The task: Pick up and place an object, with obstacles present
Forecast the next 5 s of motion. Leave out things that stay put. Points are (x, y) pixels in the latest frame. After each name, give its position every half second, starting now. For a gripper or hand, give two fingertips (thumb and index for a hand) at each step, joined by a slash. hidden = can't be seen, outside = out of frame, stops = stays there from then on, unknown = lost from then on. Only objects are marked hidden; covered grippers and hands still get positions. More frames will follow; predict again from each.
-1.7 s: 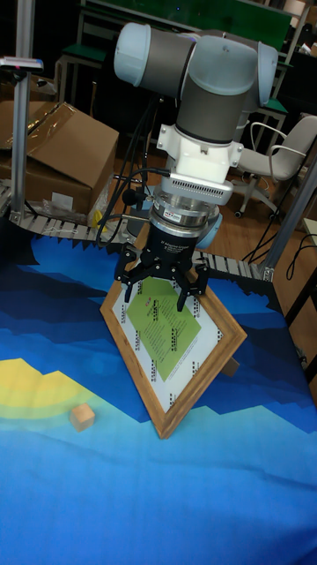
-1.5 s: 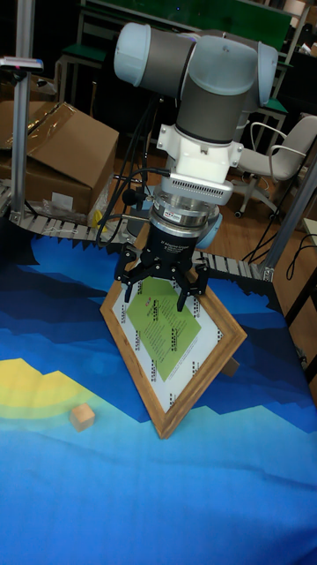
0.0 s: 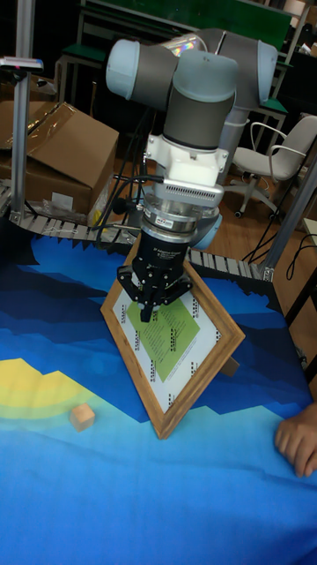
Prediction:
black two-finger gripper: (143, 321)/(148, 322) (148, 315)/(152, 316) (153, 310)/(157, 311) (151, 307)/(155, 308) (142, 307)/(146, 309) (114, 337)/(119, 338) (87, 367)/(92, 368) (83, 371)/(93, 372) (76, 384)/(94, 383) (66, 410)/(94, 405) (69, 418)/(94, 411)

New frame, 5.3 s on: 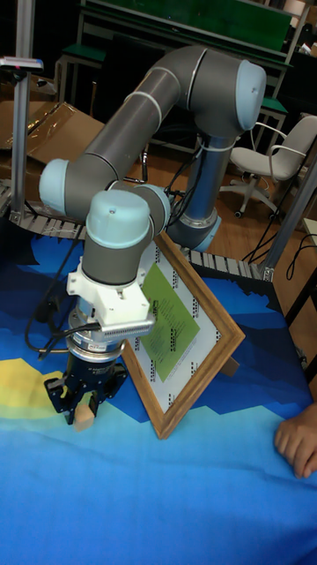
small wooden cube: (83, 418) (83, 403) (82, 384) (95, 368) (113, 375) (148, 334) (183, 301) (210, 297) (236, 283) (250, 280) (260, 286)
black two-finger gripper: (70, 424)/(94, 416) (70, 408)/(94, 403) (70, 389)/(94, 387) (83, 372)/(107, 372) (101, 379)/(125, 376) (136, 336)/(160, 336) (171, 303)/(195, 304) (198, 299)/(222, 299) (224, 285)/(248, 285) (238, 282)/(263, 282) (248, 287)/(272, 287)
human hand: (308, 475)/(299, 477) (307, 475)/(299, 477) (307, 476)/(298, 477) (302, 473)/(293, 476) (288, 469)/(276, 471) (288, 424)/(274, 423) (277, 373)/(261, 358) (251, 335)/(233, 296) (260, 324)/(246, 280) (277, 342)/(266, 309) (310, 398)/(301, 397)

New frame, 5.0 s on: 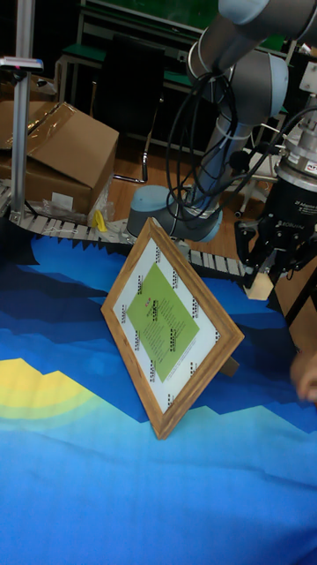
small wooden cube: (260, 286) (265, 305) (270, 323) (267, 341) (259, 355) (259, 356) (254, 365) (256, 394) (259, 423) (296, 441) hidden
black two-finger gripper: (248, 287)/(272, 287) (253, 306)/(277, 306) (258, 324)/(282, 325) (256, 341)/(279, 342) (248, 357)/(271, 356) (248, 358)/(271, 356) (247, 358)/(271, 356) (258, 347)/(275, 346) (270, 337)/(279, 337) (266, 314)/(271, 315) (222, 288)/(227, 289)
human hand: (310, 398)/(301, 397) (293, 396)/(285, 398) (277, 393)/(269, 399) (264, 388)/(255, 399) (243, 380)/(232, 401) (243, 387)/(237, 405) (243, 391)/(241, 406) (253, 412)/(244, 420) (263, 432)/(248, 434) (303, 444)/(282, 439) outside

